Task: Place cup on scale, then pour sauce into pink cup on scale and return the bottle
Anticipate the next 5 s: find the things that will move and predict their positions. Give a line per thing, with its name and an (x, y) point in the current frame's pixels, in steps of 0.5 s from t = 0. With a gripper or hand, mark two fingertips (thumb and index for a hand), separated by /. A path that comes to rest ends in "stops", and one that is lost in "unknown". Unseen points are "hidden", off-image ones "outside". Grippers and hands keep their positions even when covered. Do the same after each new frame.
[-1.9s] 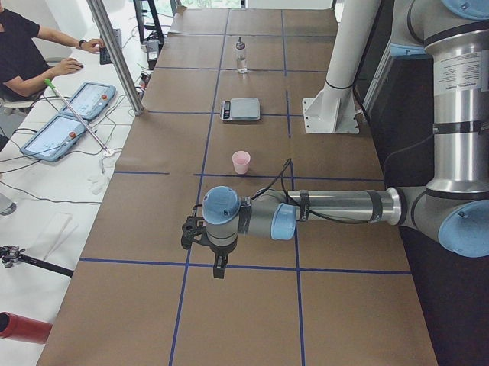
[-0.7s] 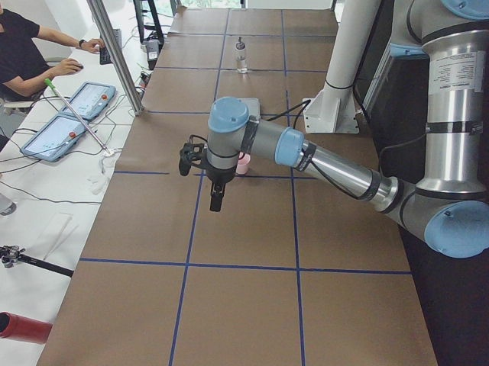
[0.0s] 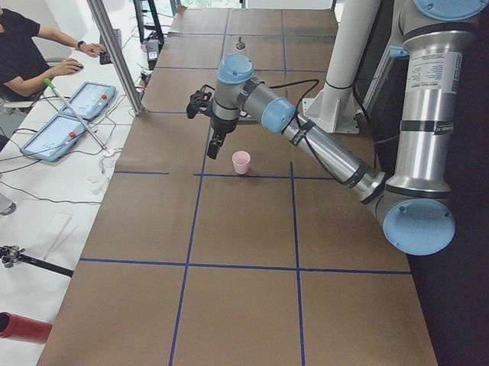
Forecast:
pink cup: (241, 162) (241, 162) (241, 162) (241, 162) (241, 162) (241, 162) (241, 162) (241, 158) (240, 146) (240, 133) (240, 121)
hand on the right: (97, 56)/(105, 51) (96, 56)/(104, 51) (95, 56)/(102, 52) (93, 56)/(100, 53) (93, 56)/(100, 53) (93, 56)/(100, 53) (93, 56)/(100, 53) (90, 56)/(96, 53) (79, 55)/(85, 54) (68, 54)/(73, 55) (60, 53)/(65, 56)
robot's left gripper: (213, 159)/(222, 139) (223, 158)/(230, 138) (241, 162)/(239, 144) (244, 168)/(241, 151) (243, 174)/(240, 158) (245, 174)/(241, 159) (245, 173)/(242, 161) (245, 172)/(244, 165) (245, 169)/(244, 166) (246, 150)/(246, 150) (241, 115)/(241, 115)

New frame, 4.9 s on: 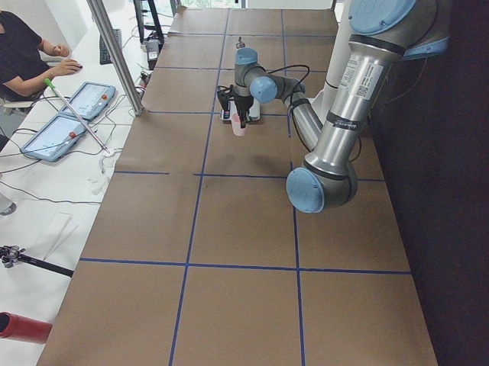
pink cup: (239, 124) (240, 112) (242, 100) stops
hand on the left: (76, 63)/(83, 66) (67, 57)/(74, 61) (58, 50)/(66, 55) (53, 48)/(61, 53) (51, 49)/(58, 54) (50, 50)/(58, 54) (50, 50)/(58, 54) (50, 49)/(57, 53) (48, 47)/(55, 49) (45, 40)/(51, 40) (34, 19)/(38, 18)
robot's left gripper: (242, 124)/(242, 123) (240, 100)/(239, 100) (247, 98)/(247, 97) (247, 99)/(247, 99) (247, 101)/(247, 101) (249, 103)/(244, 98) (249, 97)/(241, 87) (245, 90)/(237, 78) (240, 92)/(233, 79) (230, 100)/(225, 85) (215, 116)/(216, 101)
robot's right gripper: (239, 5)/outside (239, 5)/(238, 0) (239, 5)/outside (239, 5)/outside (238, 4)/outside (238, 4)/outside (238, 2)/outside outside (254, 3)/outside (260, 17)/(261, 12) (265, 31)/(265, 25)

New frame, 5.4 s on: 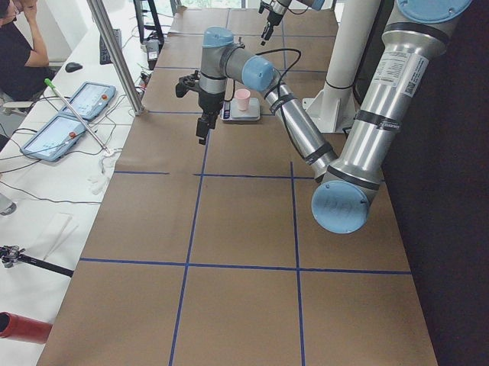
clear glass sauce bottle: (241, 57) (241, 57) (241, 57) (241, 57) (241, 57) (241, 57) (241, 57) (241, 56) (240, 55) (236, 52) (233, 50)
robot's left gripper: (204, 140)/(212, 126) (193, 176)/(210, 163) (187, 197)/(207, 184) (186, 199)/(206, 186) (185, 199)/(205, 186) (184, 197)/(204, 184) (183, 196)/(203, 183) (182, 195)/(203, 182) (182, 194)/(202, 181) (183, 194)/(203, 181) (187, 202)/(207, 188)
robot's right gripper: (264, 45)/(264, 38) (259, 51)/(259, 44) (254, 55)/(253, 47) (252, 61)/(251, 52) (251, 62)/(250, 54) (249, 62)/(248, 53) (244, 65)/(243, 56) (243, 65)/(242, 56) (240, 63)/(240, 56) (236, 59)/(235, 52) (231, 56)/(229, 48)

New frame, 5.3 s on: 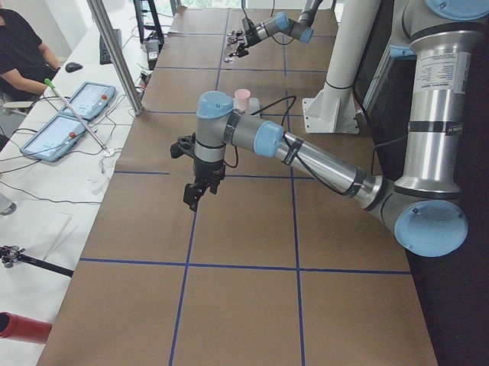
clear glass sauce bottle: (231, 48) (232, 52) (232, 55) (233, 59) (232, 61) (231, 62) (231, 62) (231, 62) stops
robot's left gripper: (195, 211)/(214, 195) (197, 208)/(215, 192) (193, 200)/(212, 184) stops
robot's right gripper: (230, 57)/(228, 48) (233, 63)/(230, 51) (234, 67)/(232, 55) (232, 66)/(231, 54) (230, 68)/(229, 57) (229, 67)/(228, 57) (228, 67)/(228, 58) (228, 63)/(228, 56) (228, 59)/(228, 51) stops

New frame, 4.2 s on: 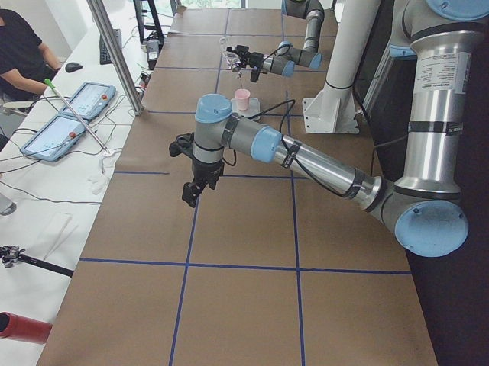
robot's left gripper: (192, 205)/(211, 189) (192, 204)/(211, 188) (192, 203)/(211, 187) (192, 203)/(211, 187) (191, 203)/(210, 187) (190, 201)/(209, 185) (185, 198)/(205, 183) (184, 193)/(203, 178) stops
robot's right gripper: (228, 58)/(228, 50) (228, 58)/(228, 50) (228, 61)/(228, 52) (229, 65)/(228, 55) (230, 69)/(229, 57) (234, 68)/(232, 55) (236, 64)/(234, 52) (230, 60)/(228, 50) (227, 58)/(227, 49) (232, 59)/(234, 52) (235, 58)/(238, 52)

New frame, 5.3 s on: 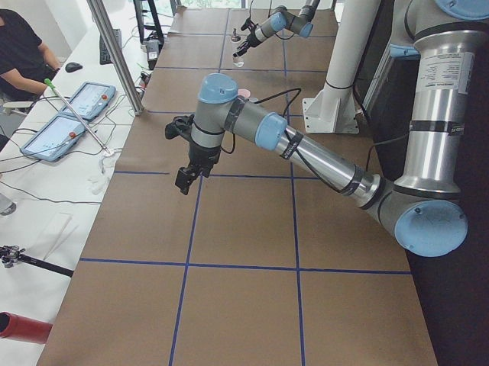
clear glass sauce bottle: (237, 49) (239, 50) (241, 52) (242, 53) (242, 54) stops
robot's right gripper: (236, 57)/(239, 51) (237, 56)/(241, 50) (240, 59)/(244, 54) (240, 60)/(244, 55) (241, 61)/(245, 55) (241, 62)/(245, 56) stops

